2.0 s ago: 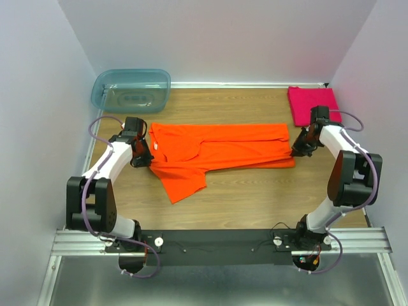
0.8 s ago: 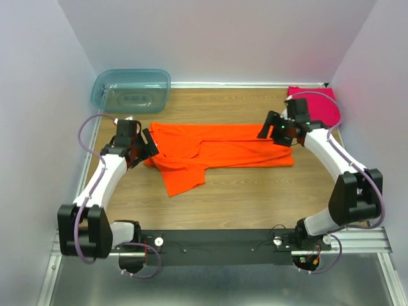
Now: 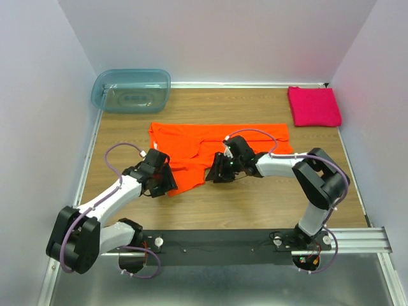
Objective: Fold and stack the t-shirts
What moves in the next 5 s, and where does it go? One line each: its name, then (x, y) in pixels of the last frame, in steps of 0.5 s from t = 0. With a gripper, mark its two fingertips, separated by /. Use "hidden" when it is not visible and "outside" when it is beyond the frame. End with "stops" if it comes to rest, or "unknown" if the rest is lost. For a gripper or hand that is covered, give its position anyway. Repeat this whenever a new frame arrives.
orange t-shirt: (213, 151) (213, 151) (213, 151) (218, 147) stops
robot's left gripper: (165, 193)/(177, 188) (170, 192)/(176, 190) (173, 190)/(173, 190) (172, 153)/(172, 153) (174, 128)/(174, 128) (173, 129)/(174, 128) (165, 123)/(181, 119) (141, 161)/(155, 153) (141, 173)/(154, 164) (142, 168)/(152, 160) (143, 166)/(152, 158)
robot's right gripper: (206, 179)/(213, 181) (200, 180)/(204, 181) (202, 181)/(202, 181) (201, 152)/(201, 152) (203, 136)/(203, 136) (206, 136)/(208, 136) (215, 128)/(226, 132) (271, 144)/(284, 153) (286, 157)/(297, 169) (285, 161)/(293, 171) (287, 162)/(291, 167)

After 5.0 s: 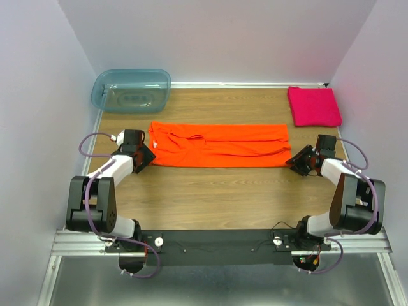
orange t-shirt: (219, 145) (219, 145) (219, 145) (219, 149) (219, 152) (219, 154) stops
robot's left gripper: (143, 166)/(152, 158) (140, 165)/(149, 155) (144, 166)/(150, 159) (146, 160)/(146, 160) (141, 169)/(142, 168) (129, 167)/(143, 158) (153, 160)/(157, 157) (148, 163)/(152, 161) (142, 162)/(154, 155) (138, 157)/(154, 148) (139, 158)/(154, 149)
robot's right gripper: (287, 162)/(291, 167) (290, 166)/(290, 166) (290, 166)/(290, 166) (292, 166)/(292, 166) (294, 170)/(294, 170) (297, 161)/(302, 165) (275, 152)/(277, 154) (278, 146)/(281, 148) (212, 138)/(223, 133) (191, 148)/(203, 139) (205, 132)/(220, 127)

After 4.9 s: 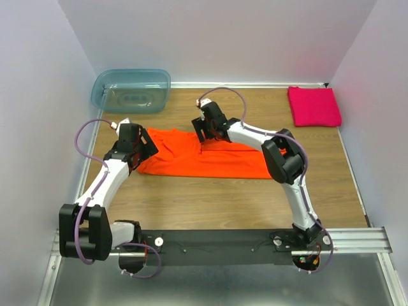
orange t-shirt: (215, 154) (215, 154) (215, 154) (216, 155) (216, 155) (216, 155) (216, 168) (218, 171) (220, 173) (222, 175) (222, 166)
robot's left gripper: (138, 158)/(154, 149) (146, 159)/(153, 155) (146, 170)/(150, 167) (141, 168)/(147, 164) (156, 132)/(168, 126) (165, 142)/(176, 138) (170, 134)/(181, 132) (201, 117)/(212, 117) (200, 102)/(217, 102) (193, 128)/(207, 127) (199, 138)/(211, 137)
robot's right gripper: (200, 136)/(214, 130) (230, 131)/(241, 130) (267, 158)/(273, 161) (279, 166)/(285, 170) (283, 147)/(289, 150) (273, 148)/(279, 150) (262, 180)/(270, 182) (243, 217)/(254, 216) (221, 192)/(234, 189) (231, 199)/(247, 195) (235, 201)/(251, 197)

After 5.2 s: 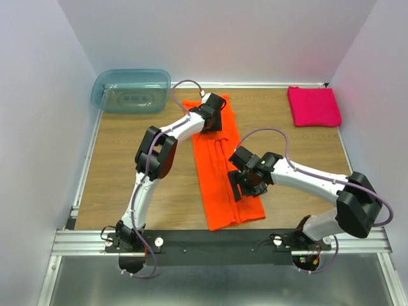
orange t-shirt: (222, 163) (221, 156) (220, 149) (220, 149) (220, 149) (220, 149) (220, 149) (220, 149) (220, 150) (219, 156) (216, 142)
robot's left gripper: (204, 130)/(215, 129) (204, 116)/(218, 114) (194, 112)/(212, 108) (188, 181)/(203, 179) (184, 196)/(200, 193) (187, 199)/(203, 197) (192, 203)/(202, 202) (196, 207)/(204, 207) (203, 210)/(203, 210) (196, 211)/(196, 211) (191, 160)/(191, 160)
robot's right gripper: (236, 200)/(252, 196) (238, 192)/(254, 189) (243, 189)/(257, 189) (250, 195)/(259, 196) (251, 200)/(257, 200) (251, 202)/(252, 202) (249, 202)/(249, 202) (248, 202)/(248, 202) (248, 202)/(248, 202) (251, 205)/(251, 205) (243, 155)/(243, 155)

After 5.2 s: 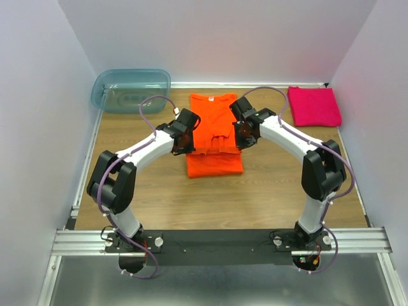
robot's left gripper: (188, 151)/(188, 151) (189, 149)/(189, 149) (190, 147)/(190, 147) (191, 148)/(191, 148) (177, 146)/(191, 145) (197, 159)/(198, 159) (200, 166)/(200, 166) (198, 165)/(201, 165) (201, 140)/(202, 140) (200, 134)/(200, 134) (187, 137)/(197, 136)
robot's right gripper: (241, 148)/(241, 148) (241, 146)/(241, 146) (242, 145)/(242, 145) (243, 149)/(243, 149) (242, 142)/(246, 142) (226, 152)/(229, 152) (224, 152)/(225, 152) (231, 118)/(234, 119) (231, 140)/(235, 141) (234, 147)/(238, 148) (228, 157)/(232, 158)

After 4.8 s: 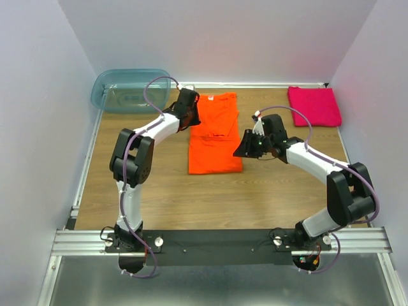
orange t-shirt: (215, 134) (215, 134) (216, 134) (218, 141) (221, 145) stops
robot's left gripper: (194, 122)/(198, 121) (192, 155)/(192, 155) (197, 162)/(197, 162) (190, 176)/(190, 176) (189, 170)/(203, 167) (199, 188)/(210, 186) (198, 188)/(208, 186) (203, 187)/(206, 186) (206, 186)/(206, 186) stops
robot's right gripper: (234, 154)/(237, 155) (223, 159)/(226, 160) (229, 169)/(229, 169) (237, 177)/(238, 177) (247, 162)/(259, 165) (251, 176)/(267, 178) (251, 177)/(267, 178) (250, 180)/(266, 181) (250, 180)/(262, 181) (250, 177)/(259, 178) (248, 180)/(254, 180)

